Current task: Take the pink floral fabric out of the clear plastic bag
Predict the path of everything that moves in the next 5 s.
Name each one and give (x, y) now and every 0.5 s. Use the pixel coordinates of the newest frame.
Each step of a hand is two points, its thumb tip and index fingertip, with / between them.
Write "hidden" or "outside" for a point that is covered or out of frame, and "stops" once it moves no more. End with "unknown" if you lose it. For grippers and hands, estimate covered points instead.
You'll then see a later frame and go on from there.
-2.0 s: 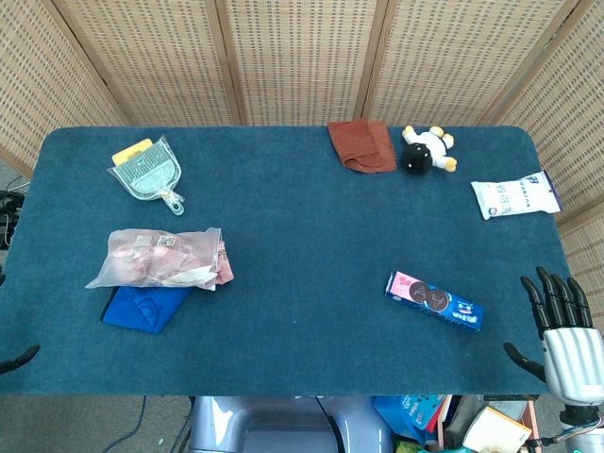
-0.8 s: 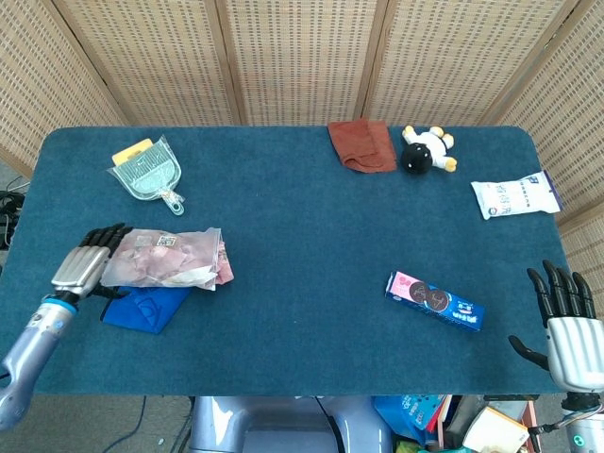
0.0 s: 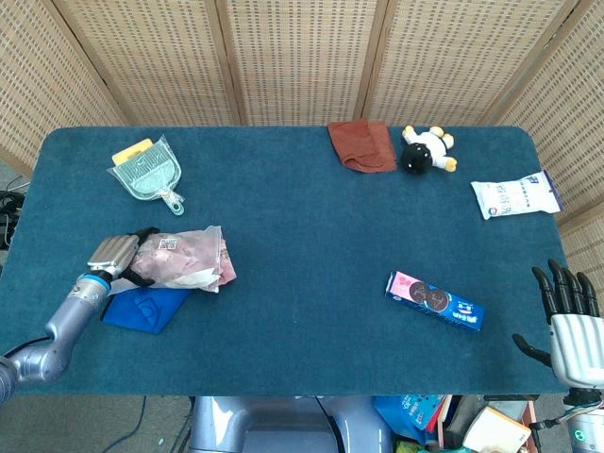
clear plastic bag: (165, 259) (176, 247) (223, 240) (293, 255) (326, 260) (342, 264) (344, 265) (344, 268) (341, 273) (332, 279) (328, 293)
pink floral fabric: (176, 259) (187, 244) (234, 240) (305, 255) (337, 260) (353, 264) (354, 265) (351, 268) (346, 271) (338, 277) (336, 292)
left robot hand: (154, 281)/(159, 230) (160, 266)/(156, 227) (192, 265)/(198, 219) (259, 274)/(271, 231) (288, 278)/(303, 235) (305, 280)/(321, 238) (307, 280)/(324, 237) (305, 280)/(326, 239) (301, 282)/(325, 242) (293, 289)/(315, 241) (277, 303)/(290, 238)
right robot hand: (513, 335)/(533, 268) (500, 340)/(514, 271) (491, 325)/(506, 250) (464, 296)/(467, 226) (423, 297)/(419, 236) (400, 301)/(394, 236) (395, 301)/(387, 243) (392, 298)/(383, 251) (387, 297)/(378, 257) (378, 303)/(370, 264) (372, 312)/(364, 276)

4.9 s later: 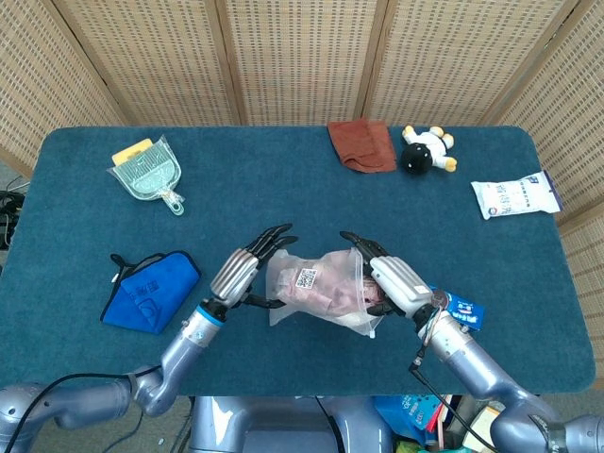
clear plastic bag: (322, 290) (352, 306) (358, 308) (357, 308) (359, 310) (360, 310) (359, 307) (350, 295) (305, 269) (214, 245) (161, 234)
pink floral fabric: (330, 289) (357, 304) (362, 307) (362, 307) (363, 308) (364, 308) (364, 305) (362, 293) (354, 275) (349, 269) (354, 268)
left robot hand: (285, 304)/(298, 239) (243, 297)/(256, 236) (261, 296)/(283, 260) (295, 298)/(312, 275) (308, 295)/(318, 283) (313, 297)/(320, 286) (311, 295)/(316, 284) (300, 281)/(303, 272) (250, 251)/(251, 243) (163, 222)/(163, 214) (111, 212)/(109, 203)
right robot hand: (367, 310)/(360, 274) (393, 316)/(382, 286) (403, 317)/(393, 288) (400, 317)/(391, 288) (400, 317)/(390, 289) (398, 318)/(386, 287) (400, 316)/(387, 285) (402, 310)/(385, 277) (410, 296)/(401, 259) (425, 281)/(420, 242) (445, 270)/(442, 231)

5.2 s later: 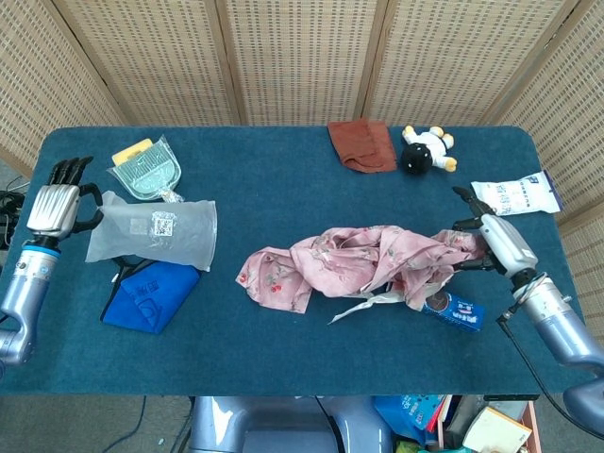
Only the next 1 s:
clear plastic bag: (154, 232) (138, 235) (138, 234)
pink floral fabric: (359, 266) (372, 265) (366, 272)
left robot hand: (102, 212)/(100, 204) (80, 225)/(72, 171) (19, 272)/(0, 213)
right robot hand: (454, 267)/(453, 227) (474, 269)/(468, 223) (500, 278)/(513, 207)

